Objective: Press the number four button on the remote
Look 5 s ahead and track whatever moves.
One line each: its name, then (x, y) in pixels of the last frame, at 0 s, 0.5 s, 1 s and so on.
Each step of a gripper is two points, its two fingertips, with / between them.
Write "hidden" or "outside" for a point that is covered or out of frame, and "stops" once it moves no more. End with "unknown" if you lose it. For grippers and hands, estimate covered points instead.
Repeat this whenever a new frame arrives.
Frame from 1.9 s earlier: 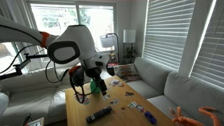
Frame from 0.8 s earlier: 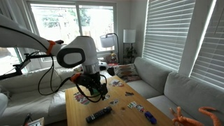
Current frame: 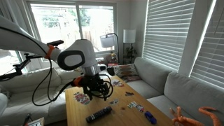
gripper: (105, 100)/(93, 99) (105, 99)/(91, 102) (103, 102)/(88, 104) (103, 103)/(89, 106) (100, 105)/(92, 107) (96, 108)/(96, 108) (96, 110)/(96, 110) (96, 110)/(96, 110) (97, 110)/(97, 110) (98, 110)/(98, 110) (99, 110)/(99, 110)

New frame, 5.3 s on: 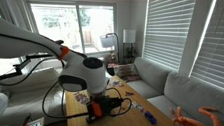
gripper: (99, 110)/(99, 110) (100, 110)/(99, 110) (100, 110)/(99, 110) (100, 110)/(99, 110) (99, 110)/(99, 110) (99, 110)/(99, 110) (99, 110)/(99, 110) (99, 110)/(99, 110) (103, 107)/(96, 109) (106, 102)/(93, 106) (104, 100)/(89, 101)

